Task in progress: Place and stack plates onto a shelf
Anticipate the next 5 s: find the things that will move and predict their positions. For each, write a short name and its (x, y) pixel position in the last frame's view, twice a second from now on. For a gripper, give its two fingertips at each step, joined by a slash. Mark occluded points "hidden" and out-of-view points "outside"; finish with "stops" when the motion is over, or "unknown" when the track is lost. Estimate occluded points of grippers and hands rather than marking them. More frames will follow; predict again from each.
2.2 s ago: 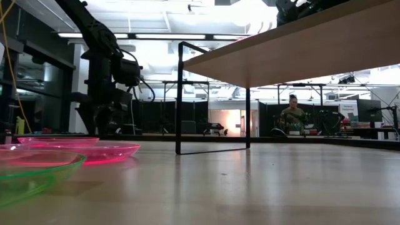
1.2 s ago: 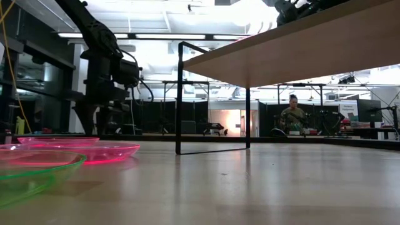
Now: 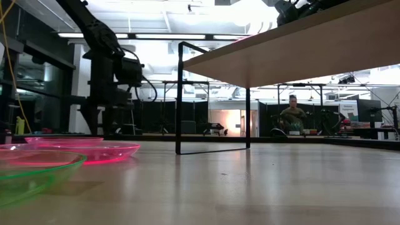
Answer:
translucent pink plate: (64, 142) (78, 140) (111, 134) (163, 76) (217, 20) (269, 9) (276, 14) (275, 20) (264, 32) (269, 38) (269, 38)
robot's left gripper: (106, 136)/(96, 137) (102, 146)/(93, 146) (125, 127)/(125, 127) (149, 66)/(149, 66) (191, 6)/(191, 6) (237, 22)/(237, 22) (242, 28)/(242, 28) (239, 31)/(240, 29) (245, 24)/(249, 18) (242, 20)/(248, 12) outside
robot's right gripper: (268, 63)/(273, 69) (268, 63)/(273, 69) (268, 63)/(273, 70) (268, 62)/(273, 68) (271, 41)/(275, 47) (275, 47)/(279, 52) (275, 47)/(280, 53) (275, 47)/(280, 53) (275, 47)/(280, 53) (274, 45)/(278, 52) (279, 38)/(281, 47)

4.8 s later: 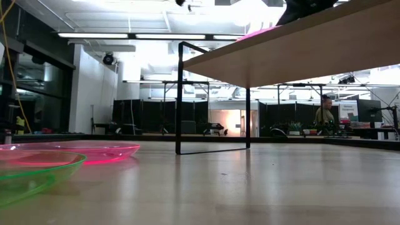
translucent pink plate: (66, 153) (66, 153) (66, 153) (66, 153) (66, 153) (66, 152) (65, 148) (66, 147) (95, 129) (146, 66) (198, 17)
robot's left gripper: outside outside outside (184, 12)/(184, 4) (128, 93)/(122, 90) (131, 136)/(125, 133) (124, 148)/(116, 148) (118, 153)/(115, 153) (123, 124)/(123, 124) (145, 56)/(145, 56) outside
robot's right gripper: (275, 41)/(278, 49) (283, 19)/(282, 30) (276, 19)/(273, 34) (272, 6)/(269, 20) (270, 12)/(268, 25) (269, 21)/(268, 34) (270, 23)/(268, 36) (270, 23)/(268, 36) (270, 23)/(268, 36) (270, 24)/(269, 37) (271, 27)/(272, 38)

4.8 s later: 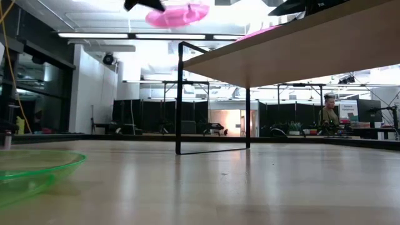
translucent pink plate: (177, 16) (229, 19) (280, 22) (278, 31) (272, 31) (272, 33) stops
robot's left gripper: (164, 13)/(164, 13) outside (252, 27)/(252, 27) (248, 34)/(248, 34) (247, 35)/(250, 31) (244, 36)/(249, 27) (225, 7)/outside outside outside outside outside
robot's right gripper: (268, 27)/(269, 39) (272, 28)/(274, 39) (272, 36)/(275, 47) (273, 39)/(275, 49) (273, 39)/(275, 49) (272, 34)/(274, 44) (273, 30)/(274, 40) (274, 9)/(272, 22) outside outside outside/(274, 3)

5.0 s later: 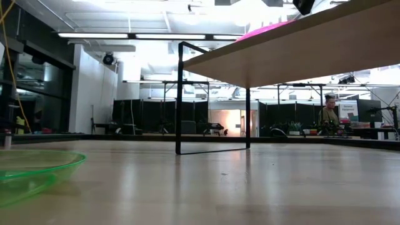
translucent green plate: (26, 175) (26, 175) (26, 175) (16, 173) (33, 147) (47, 121) hidden hidden hidden hidden hidden
robot's left gripper: outside (137, 120)/(89, 119) (94, 161)/(39, 155) (85, 185)/(34, 182) (78, 180)/(76, 180) (151, 38)/(151, 38) outside outside outside outside outside
robot's right gripper: outside/(274, 3) outside/(275, 5) outside/(275, 6) outside/(276, 9) outside/(276, 9) outside/(275, 10) outside/(274, 1) outside outside outside outside/(289, 0)

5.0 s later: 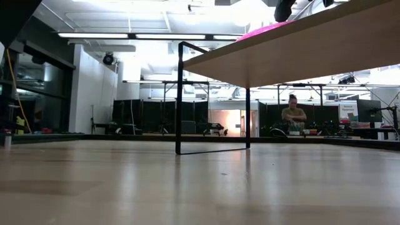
robot's left gripper: outside outside outside outside outside (112, 10)/(112, 10) (107, 19)/(107, 19) (107, 19)/(106, 19) (107, 19)/(107, 19) (107, 22)/(107, 22) (108, 25)/(108, 25)
robot's right gripper: outside/(289, 0) outside/(289, 1) (291, 1)/(292, 10) (286, 3)/(287, 13) (287, 11)/(287, 12) (292, 13)/(292, 13) (302, 9)/(302, 9) outside (314, 49)/(314, 49) (312, 73)/(312, 73) (312, 74)/(312, 74)

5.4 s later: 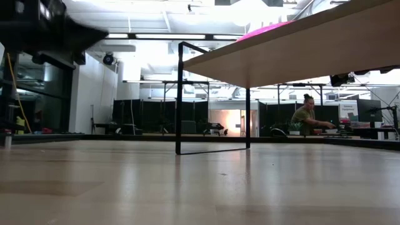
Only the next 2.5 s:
robot's left gripper: (109, 30)/(109, 30) (98, 46)/(98, 46) stops

